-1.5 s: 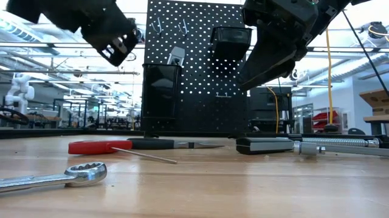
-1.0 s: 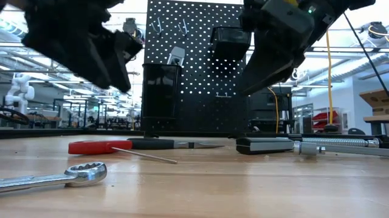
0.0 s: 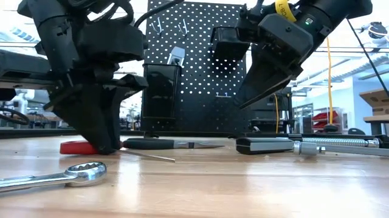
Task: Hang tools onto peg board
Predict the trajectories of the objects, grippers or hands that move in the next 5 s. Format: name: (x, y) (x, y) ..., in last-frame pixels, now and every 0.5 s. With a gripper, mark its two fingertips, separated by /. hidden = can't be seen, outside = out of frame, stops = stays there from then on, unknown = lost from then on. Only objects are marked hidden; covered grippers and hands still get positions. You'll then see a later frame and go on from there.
red T-handle hex key: (110, 150) hidden hidden hidden (139, 2) (143, 3) (149, 4) (154, 6) (154, 10) hidden hidden
robot's left gripper: (114, 150)/(108, 152) (133, 96)/(133, 96) outside outside outside outside outside outside outside outside outside
robot's right gripper: (232, 104)/(236, 107) (234, 106)/(237, 109) (235, 105)/(237, 109) (215, 55)/(212, 73) outside outside outside outside outside outside outside

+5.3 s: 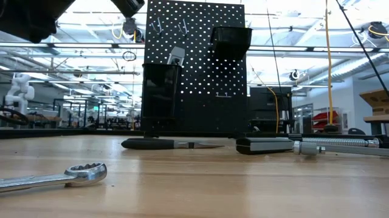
red T-handle hex key: hidden hidden hidden hidden hidden hidden hidden (135, 2) (138, 35) (139, 45) (141, 49)
robot's left gripper: outside outside outside outside outside outside outside outside (135, 34)/(135, 33) (134, 43)/(134, 42) (139, 42)/(138, 41)
robot's right gripper: outside outside outside outside outside outside outside outside (237, 5)/outside (228, 17)/(236, 4) (225, 20)/(233, 7)

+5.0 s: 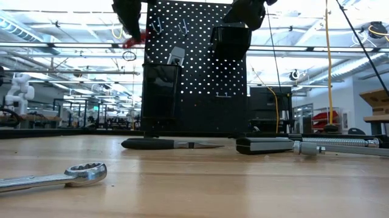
red T-handle hex key: (142, 48) (135, 58) (131, 63) (131, 63) (131, 63) (131, 62) (132, 54) (135, 49) (140, 46) (144, 43) (146, 44)
robot's left gripper: (138, 42)/(138, 41) (141, 42)/(141, 41) (113, 27)/(113, 23) (103, 67)/(105, 63) (114, 73)/(115, 72) (124, 63)/(124, 60) (125, 60)/(125, 60) (119, 31)/(120, 30) (122, 22)/(122, 21) (138, 34)/(138, 33) (142, 38)/(141, 38)
robot's right gripper: (225, 20)/(233, 7) (225, 20)/(233, 7) (231, 27)/(238, 14) (234, 23)/(241, 10) (234, 23)/(241, 10) (233, 23)/(240, 11) (233, 24)/(240, 11) (233, 25)/(240, 12) (228, 25)/(235, 13) stops

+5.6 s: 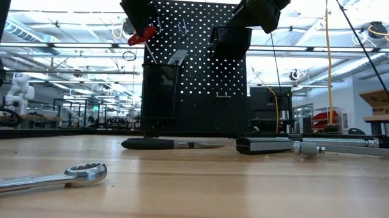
silver combination wrench: (47, 180) (47, 180) (47, 180) (47, 180) (47, 180) (47, 180) (47, 180) (47, 180) (51, 178) (68, 166) (71, 150)
robot's left gripper: (142, 37)/(141, 36) (150, 37)/(147, 36) (149, 35)/(145, 35) (129, 4)/outside outside outside (67, 40)/outside (39, 70)/outside outside (40, 179)/outside (103, 73)/(88, 65)
robot's right gripper: (228, 25)/(235, 14) (228, 26)/(235, 14) (228, 26)/(235, 14) (234, 18)/(240, 6) outside outside outside outside/(233, 10) outside/(237, 19) outside/(237, 19) (248, 0)/(242, 33)

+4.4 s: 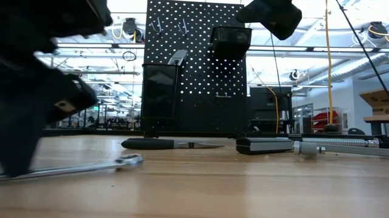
silver combination wrench: (67, 170) (71, 150) (71, 150) (71, 150) (71, 150) (71, 150) (71, 150) (72, 152) (73, 155) stops
robot's left gripper: (12, 202)/outside (104, 72)/(91, 60) (101, 113)/(87, 117) (109, 70)/(100, 68) (100, 83)/(86, 76) (90, 133)/(75, 135) (82, 156)/(64, 161) (73, 160)/(68, 162) (89, 109)/(87, 108) (100, 77)/(99, 76) (124, 81)/(120, 64)
robot's right gripper: outside/(237, 19) outside/(239, 28) (293, 30)/(283, 62) outside/(278, 14) (299, 32)/(297, 48) (290, 19)/(287, 37) stops

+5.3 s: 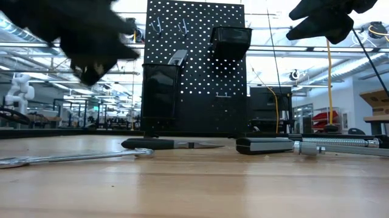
silver combination wrench: (74, 157) (74, 157) (74, 157) (74, 157) (77, 156) (102, 127) (101, 128) (98, 132) (96, 136) (100, 135) (101, 134)
robot's left gripper: (135, 55)/(127, 33) (111, 71)/(110, 63) (115, 123)/(114, 121) (122, 153)/(122, 154) (122, 157)/(122, 157) (137, 106)/(137, 106) (138, 103)/(138, 103) (136, 121)/(136, 121) (142, 115)/(142, 115) stops
robot's right gripper: (290, 19)/(287, 37) (289, 18)/(287, 38) (289, 18)/(287, 38) (289, 19)/(287, 38) (289, 19)/(287, 38) (289, 19)/(287, 38) (289, 19)/(287, 38) (260, 39)/(253, 55) (190, 89)/(189, 98) (147, 112)/(150, 117) (152, 121)/(154, 123)

